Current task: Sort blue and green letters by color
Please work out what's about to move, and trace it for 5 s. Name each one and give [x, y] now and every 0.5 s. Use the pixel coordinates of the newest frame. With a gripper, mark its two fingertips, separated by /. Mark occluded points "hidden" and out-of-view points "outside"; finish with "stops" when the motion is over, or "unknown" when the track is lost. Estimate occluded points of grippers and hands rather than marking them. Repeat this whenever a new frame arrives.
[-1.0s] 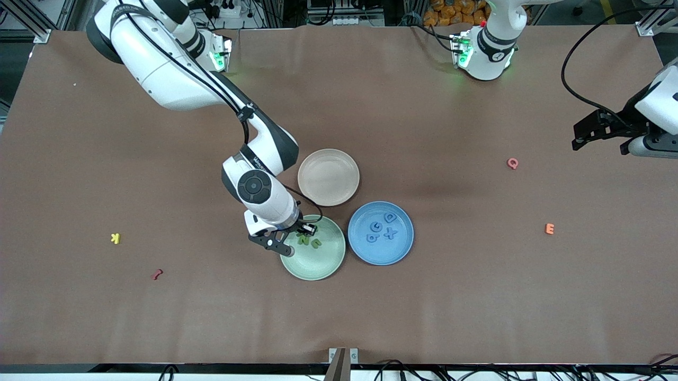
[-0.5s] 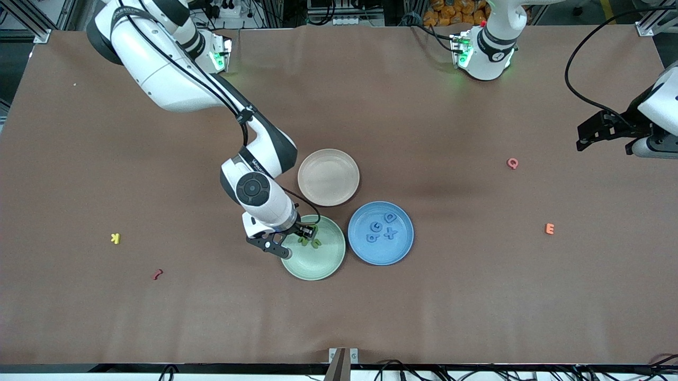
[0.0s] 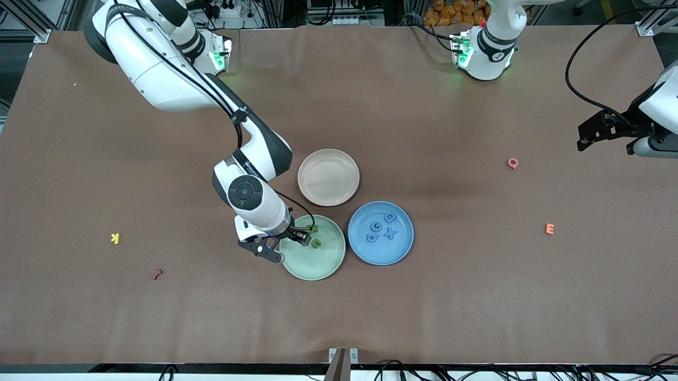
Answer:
robot's right gripper: [283, 232]/[304, 241] [263, 228]/[291, 241] [237, 222]/[268, 233] [200, 205]/[237, 211] [125, 194]/[165, 195] [44, 176]/[90, 174] [33, 161]/[79, 161] [26, 149]/[70, 151] [29, 152]/[72, 153] [39, 155]/[82, 153] [41, 156]/[84, 153]

